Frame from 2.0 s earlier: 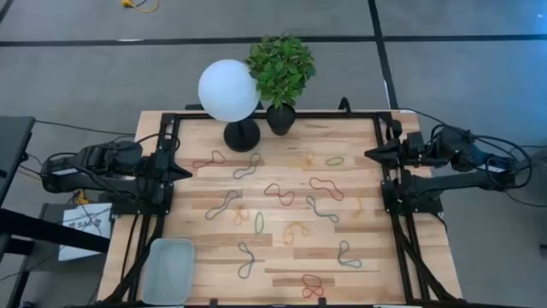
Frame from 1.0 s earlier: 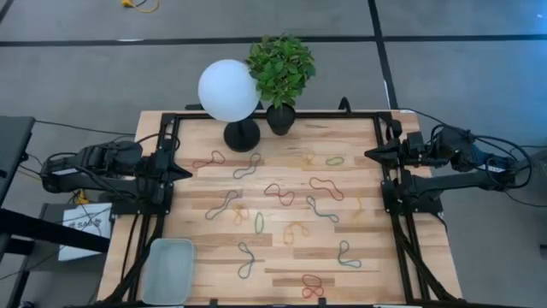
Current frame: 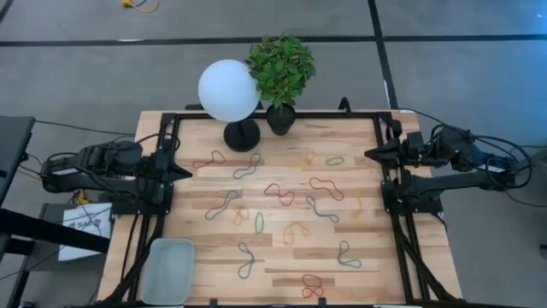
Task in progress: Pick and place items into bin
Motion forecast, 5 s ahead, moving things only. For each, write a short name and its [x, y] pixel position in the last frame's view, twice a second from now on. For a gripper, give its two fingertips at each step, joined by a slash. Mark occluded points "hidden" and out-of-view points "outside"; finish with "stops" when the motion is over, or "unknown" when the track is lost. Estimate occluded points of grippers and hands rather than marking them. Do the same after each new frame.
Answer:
robot's left gripper: [194, 175]/[194, 175] [194, 175]/[194, 175] [194, 175]/[194, 175] [194, 175]/[194, 175] [194, 171]/[194, 171] [205, 159]/[205, 159] [215, 157]/[215, 157] [241, 172]/[241, 172] [252, 177]/[252, 177] [251, 176]/[251, 176] [251, 172]/[251, 172]
robot's right gripper: [364, 154]/[364, 154] [364, 154]/[364, 154] [364, 154]/[364, 154] [364, 154]/[364, 154] [364, 154]/[364, 154] [364, 154]/[364, 154] [364, 154]/[364, 154] [360, 160]/[360, 160] [334, 187]/[334, 187] [327, 185]/[327, 185] [325, 186]/[325, 186]

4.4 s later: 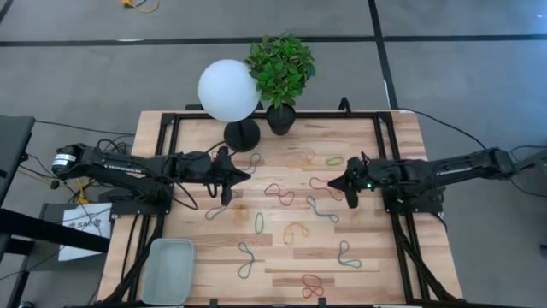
robot's left gripper: [251, 176]/[251, 176] [251, 174]/[251, 174] [250, 171]/[250, 171] [247, 166]/[248, 171] [244, 167]/[246, 172] [233, 178]/[235, 181] [224, 167]/[227, 171] [217, 161]/[221, 164] [210, 162]/[213, 165] [213, 158]/[216, 160] [218, 161]/[218, 162]
robot's right gripper: [327, 184]/[327, 184] [325, 186]/[325, 186] [322, 183]/[322, 183] [319, 183]/[319, 183] [319, 184]/[320, 181] [319, 180]/[320, 177] [319, 179]/[320, 176] [318, 175]/[320, 173] [319, 173]/[320, 170] [319, 172]/[321, 169] [320, 178]/[322, 176]

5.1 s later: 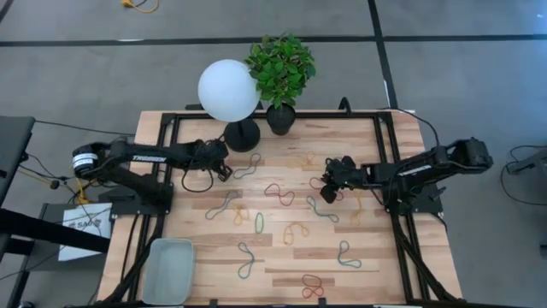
red rubber band: hidden hidden [224, 167] hidden hidden hidden [224, 167] [224, 167] hidden [203, 229] [170, 263]
robot's left gripper: [223, 160]/[223, 160] [222, 173]/[222, 173] [222, 172]/[223, 174] [223, 169]/[227, 173] [224, 163]/[228, 167] [229, 163]/[233, 167] [230, 163]/[233, 165] [231, 166]/[231, 166] [229, 184]/[229, 184] [199, 235]/[199, 235] [164, 255]/[164, 255]

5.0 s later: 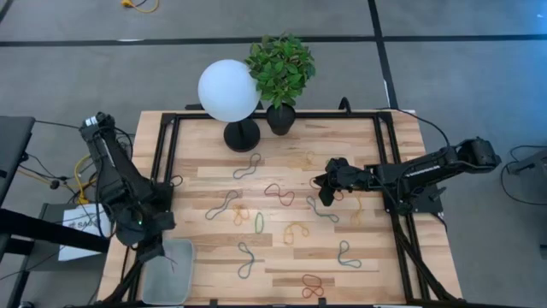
red rubber band: [170, 263] [181, 254] [182, 250] hidden hidden hidden [177, 257] stops
robot's left gripper: [164, 255]/[164, 255] [173, 248]/[173, 248] [179, 243]/[179, 243] [177, 253]/[177, 253] [177, 252]/[178, 255] [174, 255]/[175, 261] [200, 217]/[203, 223] [215, 183]/[219, 188] [229, 168]/[233, 173] [239, 162]/[242, 166] [247, 163]/[250, 166]

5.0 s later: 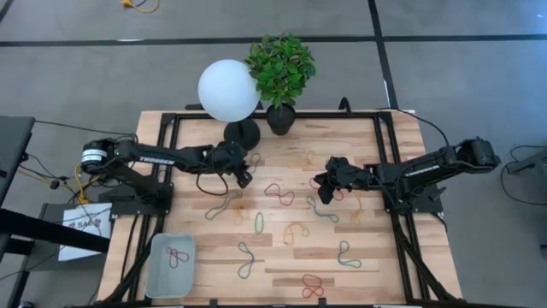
blue rubber band: [248, 166] [248, 166] [248, 166] [248, 166] [248, 166] [248, 166] [250, 168] [253, 181] [200, 229] [182, 256] hidden
robot's left gripper: [247, 163]/[250, 166] [246, 165]/[248, 169] [250, 167]/[253, 171] [255, 170]/[258, 173] [254, 167]/[257, 170] [252, 169]/[255, 171] [257, 174]/[257, 174] [246, 175]/[246, 175] [195, 227]/[195, 227] [174, 253]/[174, 253] [193, 241]/[193, 241]

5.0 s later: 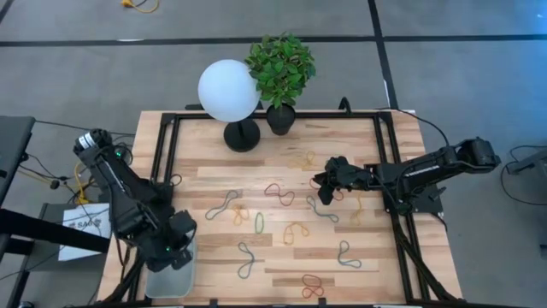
robot's left gripper: [193, 241]/[193, 241] [212, 212]/[212, 212] [217, 199]/[220, 206] [218, 189]/[220, 196] [224, 177]/[225, 183] [220, 182]/[221, 187] [223, 187]/[224, 192] [223, 187]/[224, 192] [226, 192]/[227, 197] [232, 193]/[232, 199] [233, 194]/[234, 199]
robot's right gripper: [313, 179]/[314, 177] [312, 179]/[314, 177] [312, 179]/[314, 177] [303, 192]/[303, 188] [285, 199]/[285, 194] [270, 200]/[272, 192] [270, 189]/[272, 184] [277, 187]/[280, 180] [322, 168]/[325, 162] [335, 167]/[338, 162] [329, 168]/[332, 163]

